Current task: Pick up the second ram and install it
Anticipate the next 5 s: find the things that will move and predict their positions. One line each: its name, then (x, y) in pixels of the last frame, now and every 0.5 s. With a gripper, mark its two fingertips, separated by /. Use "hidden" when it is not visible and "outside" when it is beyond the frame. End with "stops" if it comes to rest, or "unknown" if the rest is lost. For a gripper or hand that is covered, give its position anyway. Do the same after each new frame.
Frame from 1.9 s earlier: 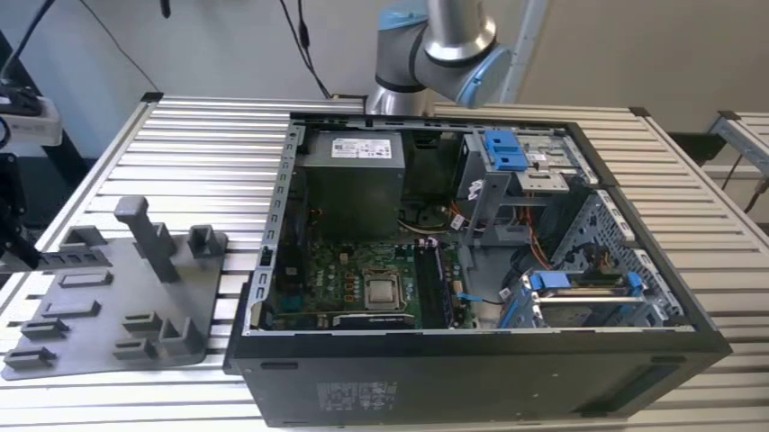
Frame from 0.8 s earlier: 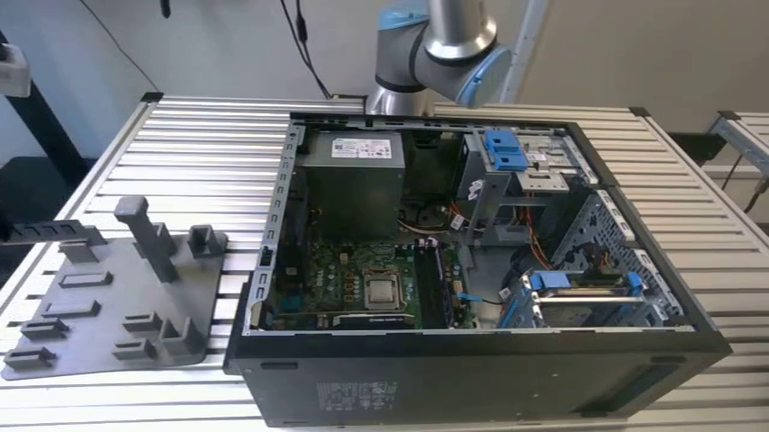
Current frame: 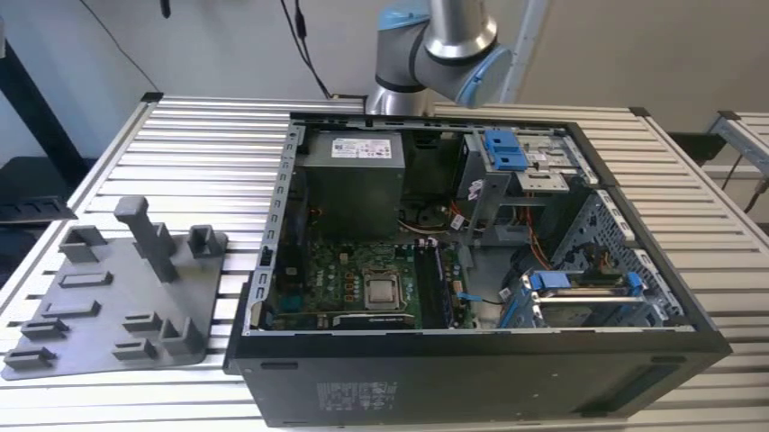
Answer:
RAM stick: (0, 210) (0, 205) (0, 205) (0, 205) (2, 205) (12, 205) (22, 205) (34, 205) (55, 205) (79, 205) (104, 205)
gripper: outside outside outside outside outside outside (4, 211)/(1, 215) (23, 210)/(21, 214) (45, 210)/(42, 214) (68, 210)/(66, 213) (94, 209)/(92, 213)

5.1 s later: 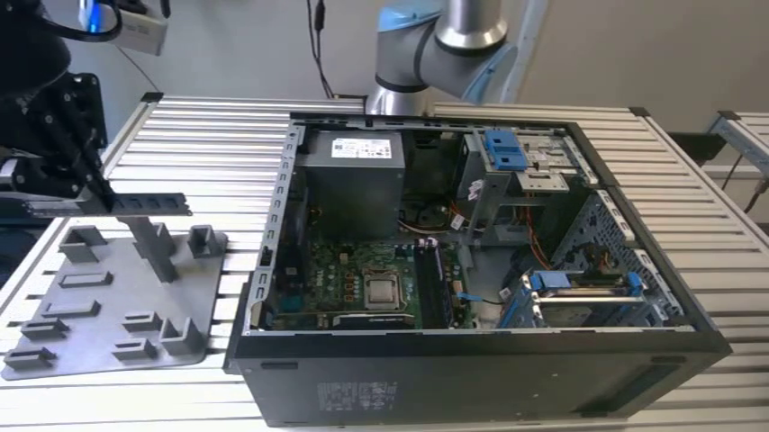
RAM stick: (109, 205) (129, 205) (145, 205) (165, 205) (189, 205) (214, 205) (238, 205) (263, 205) (287, 205) (310, 205) (331, 205)
gripper: (99, 209)/(97, 213) (121, 209)/(119, 213) (137, 209)/(135, 212) (156, 209)/(155, 212) (181, 208)/(180, 212) (206, 208)/(205, 212) (231, 208)/(230, 211) (256, 207)/(256, 211) (281, 207)/(281, 211) (304, 207)/(304, 210) (326, 206)/(326, 210)

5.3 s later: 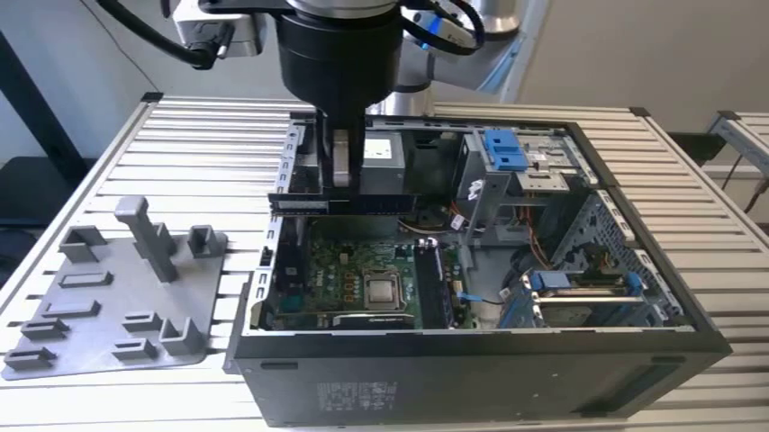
RAM stick: (344, 205) (366, 205) (389, 205) (413, 205) (436, 205) (458, 205) (460, 205) (461, 205) (463, 204) (465, 204) (462, 197)
gripper: (338, 206)/(338, 210) (359, 206)/(359, 210) (383, 206)/(383, 209) (406, 205)/(407, 209) (430, 205)/(431, 209) (453, 205)/(454, 208) (457, 205)/(458, 208) (459, 205)/(459, 208) (459, 205)/(460, 208) (459, 206)/(460, 209) (457, 199)/(458, 203)

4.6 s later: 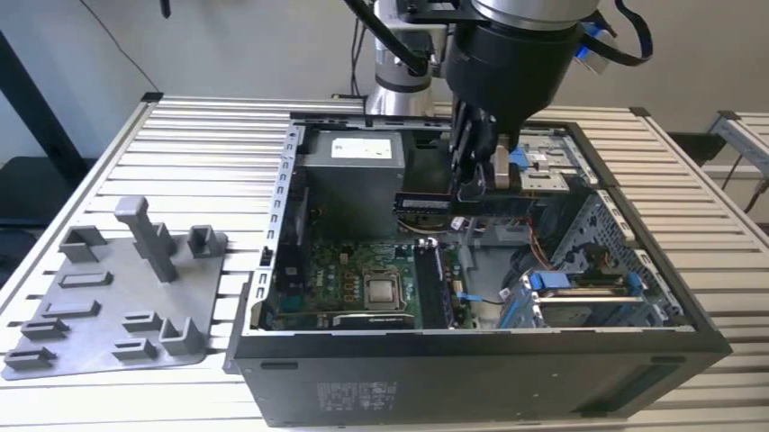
RAM stick: (465, 204) (462, 195) (459, 186) (455, 176) (453, 170) (452, 165) (451, 160) (449, 155) stops
gripper: (459, 205)/(460, 209) (456, 197)/(457, 200) (453, 187)/(454, 190) (450, 177)/(451, 180) (448, 169)/(448, 172) (446, 163)/(446, 166) (444, 157)/(444, 160) stops

